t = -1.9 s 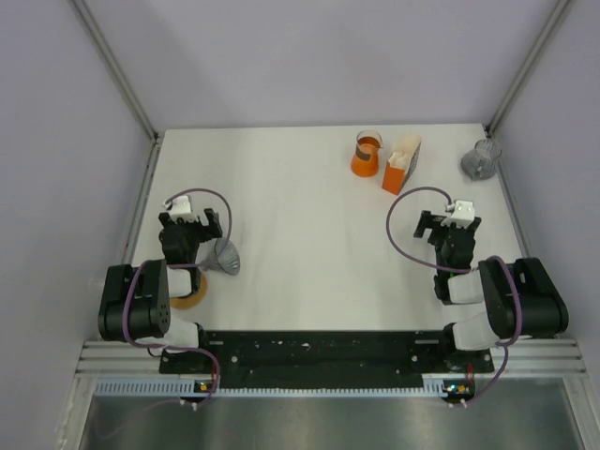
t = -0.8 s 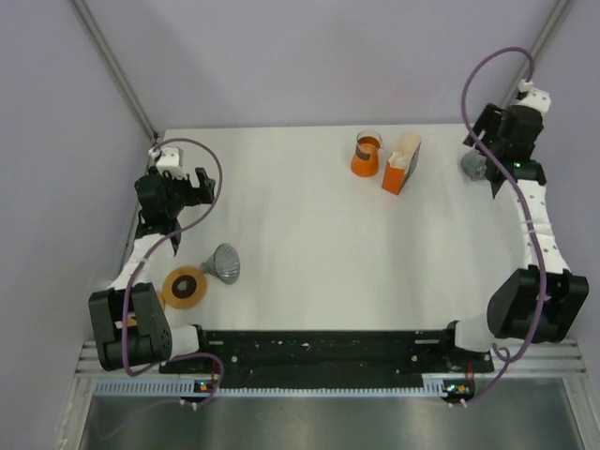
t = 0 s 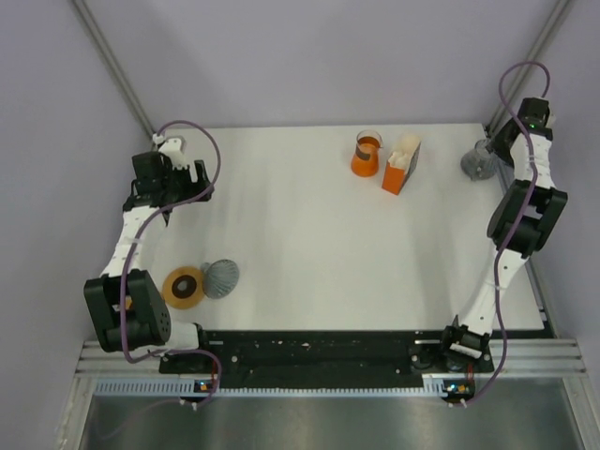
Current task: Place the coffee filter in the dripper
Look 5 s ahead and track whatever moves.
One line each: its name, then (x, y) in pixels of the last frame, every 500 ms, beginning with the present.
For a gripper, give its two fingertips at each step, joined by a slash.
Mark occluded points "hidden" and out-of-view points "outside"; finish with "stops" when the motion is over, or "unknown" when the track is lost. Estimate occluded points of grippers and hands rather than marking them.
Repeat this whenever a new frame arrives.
grey glass pitcher: (481, 160) (476, 163) (433, 149) (365, 200) (327, 246) stops
robot's left gripper: (186, 189)/(212, 188) (186, 188)/(211, 187) (189, 186)/(214, 186) (197, 190)/(220, 194) (195, 218)/(215, 225) (187, 236)/(208, 244) (144, 278)/(160, 279) (132, 302)/(145, 302) (125, 300)/(138, 300) (129, 304)/(139, 304) (132, 307)/(143, 308)
robot's right gripper: (493, 154)/(506, 164) (492, 165)/(493, 166) (501, 143)/(502, 144) (349, 197)/(350, 196) (329, 228)/(329, 227) (323, 234)/(326, 228) (314, 227)/(322, 208) (311, 217)/(320, 196) stops

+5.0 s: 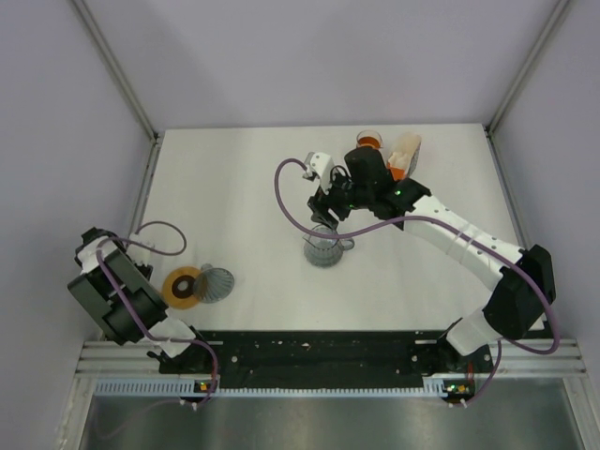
wooden ring: hidden (144, 300) (167, 255) (211, 201) (245, 195) (246, 196) (249, 196) (253, 196) (261, 196) (306, 207) (321, 229)
robot's left gripper: (132, 308)/(143, 308) (136, 308)/(136, 308) (149, 265)/(149, 265) (215, 195)/(215, 195) (249, 194)/(249, 194) (251, 193)/(251, 193) (252, 192)/(252, 192) (252, 193)/(252, 193) (241, 188)/(252, 193) (213, 181)/(235, 189) (205, 182)/(228, 191)
robot's right gripper: (312, 218)/(322, 197) (311, 219)/(320, 198) (308, 222)/(318, 200) (271, 211)/(286, 183) (249, 200)/(262, 179) (256, 189)/(259, 184) (254, 190)/(261, 180) (254, 185)/(257, 181) (261, 187)/(267, 180) (326, 199)/(333, 193) (330, 219)/(335, 212)

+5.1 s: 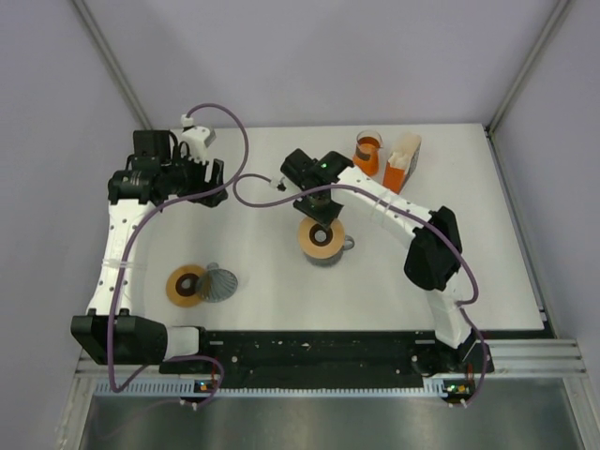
ribbed glass dripper cone: (217, 283) (217, 283) (217, 283) (219, 282) (235, 263) (261, 216) (279, 200) (306, 197) (315, 205) (316, 219) (314, 222)
robot's left gripper: (203, 186)/(226, 195) (201, 195)/(224, 204) (201, 248)/(223, 267) (202, 270)/(215, 284) (214, 263)/(214, 263) (251, 206)/(251, 206) (257, 206)/(257, 206) (243, 188)/(263, 187) (239, 190)/(261, 189) (247, 200)/(266, 200) (293, 219)/(302, 218)
robot's right gripper: (329, 224)/(335, 217) (325, 225)/(333, 212) (320, 218)/(337, 198) (344, 200)/(371, 182) (335, 205)/(360, 187) (299, 189)/(316, 180) (284, 191)/(285, 190) (318, 184)/(319, 184) (329, 206)/(330, 206) (329, 216)/(329, 215) (323, 216)/(324, 215)

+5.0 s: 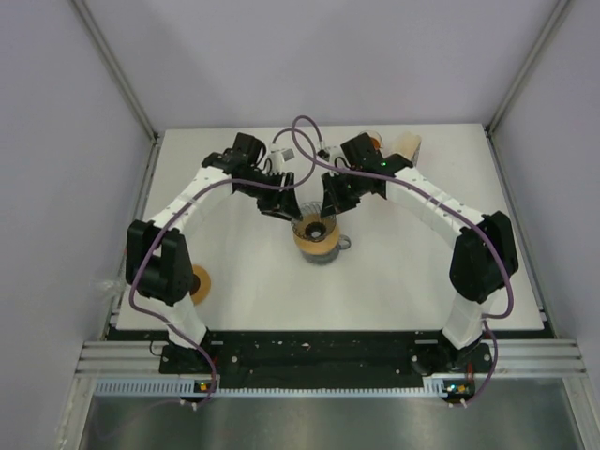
orange filter box: (401, 166) (401, 166) (401, 166) (401, 166) (401, 166) (401, 166) (403, 168) (409, 174) (374, 173) (349, 182) (337, 177)
robot's left gripper: (292, 218)/(302, 218) (303, 221)/(303, 221) (307, 222)/(307, 222) (307, 224)/(313, 225) (301, 206)/(315, 210) (278, 183)/(295, 188) (277, 186)/(294, 191) (282, 182)/(298, 187) (306, 159)/(327, 171) (309, 159)/(334, 170) (319, 164)/(319, 164)
robot's right gripper: (323, 216)/(324, 215) (325, 217)/(325, 216) (328, 219)/(329, 218) (328, 215)/(333, 213) (331, 190)/(349, 184) (407, 135)/(430, 139) (409, 151)/(413, 152) (419, 159)/(420, 159) (383, 157)/(384, 157) (354, 170)/(355, 170) (343, 165)/(344, 165)

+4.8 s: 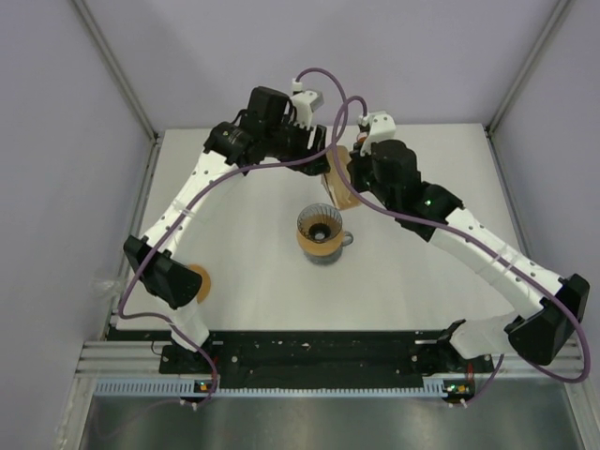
orange filter box: (340, 178) (333, 176) (323, 171) (321, 167) (319, 164) (319, 162) (318, 160) (317, 161) (300, 155) (270, 182) (275, 200)
white paper coffee filter: hidden hidden hidden hidden hidden hidden hidden (326, 157) (328, 139) (316, 184) (310, 210)
robot's left gripper: (311, 161)/(329, 168) (318, 163)/(318, 163) (309, 153)/(309, 153) (305, 149)/(305, 149) (305, 149)/(305, 149) (306, 150)/(306, 150) (307, 151)/(307, 151) (302, 149)/(302, 149) (279, 139)/(279, 139) (252, 173)/(252, 173) (256, 188)/(259, 187)
robot's right gripper: (348, 165)/(349, 165) (337, 165)/(347, 162) (324, 152)/(337, 147) (314, 172)/(320, 170) (324, 172)/(331, 170) (329, 171)/(338, 168) (334, 168)/(335, 168) (341, 158)/(342, 158) (344, 146)/(345, 146) (333, 189)/(334, 189) (328, 211)/(329, 211)

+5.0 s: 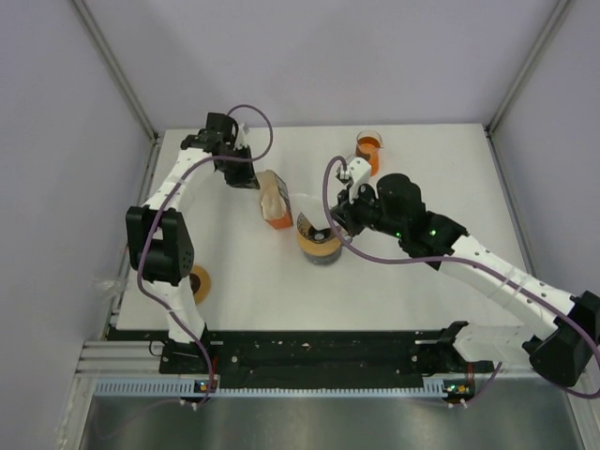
white paper coffee filter: (310, 210) (310, 212) (306, 220) (304, 229) (306, 231) (306, 233) (310, 233) (312, 230) (315, 228) (315, 226) (314, 203)
robot's left gripper: (256, 187)/(258, 187) (252, 184)/(266, 181) (262, 154)/(277, 163) (287, 201)/(289, 221) (295, 215)/(296, 225) (298, 218)/(299, 230) (299, 223)/(299, 240) (296, 226)/(297, 234) (299, 216)/(299, 218) (302, 228)/(302, 228) (299, 204)/(299, 204)
robot's right gripper: (328, 212)/(329, 211) (327, 212)/(327, 212) (327, 218)/(327, 217) (325, 229)/(325, 228) (324, 230)/(324, 229) (324, 230)/(324, 229) (324, 229)/(324, 229) (324, 229)/(324, 229) (322, 231)/(322, 230) (322, 231)/(322, 230) (325, 195)/(349, 171)

